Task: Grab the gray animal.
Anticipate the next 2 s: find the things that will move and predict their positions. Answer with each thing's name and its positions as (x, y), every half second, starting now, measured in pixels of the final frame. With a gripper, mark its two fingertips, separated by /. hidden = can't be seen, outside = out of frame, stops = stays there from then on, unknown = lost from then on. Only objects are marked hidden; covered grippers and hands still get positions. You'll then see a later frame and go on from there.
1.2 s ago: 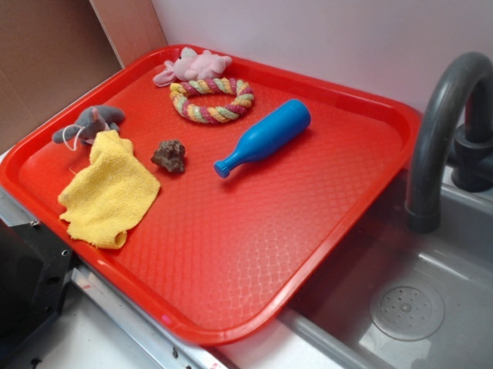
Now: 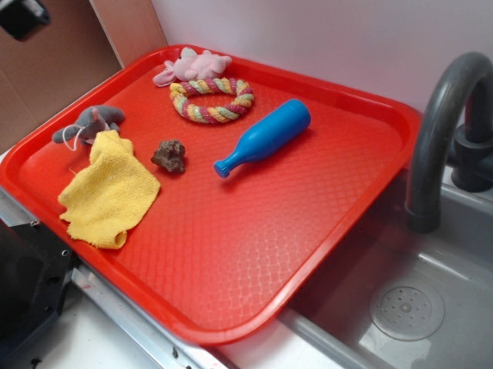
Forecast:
robot's right gripper: outside/(40, 34) (31, 98)/(78, 63) (81, 115)/(126, 91) (87, 134)/(134, 114) (87, 142)/(124, 126)

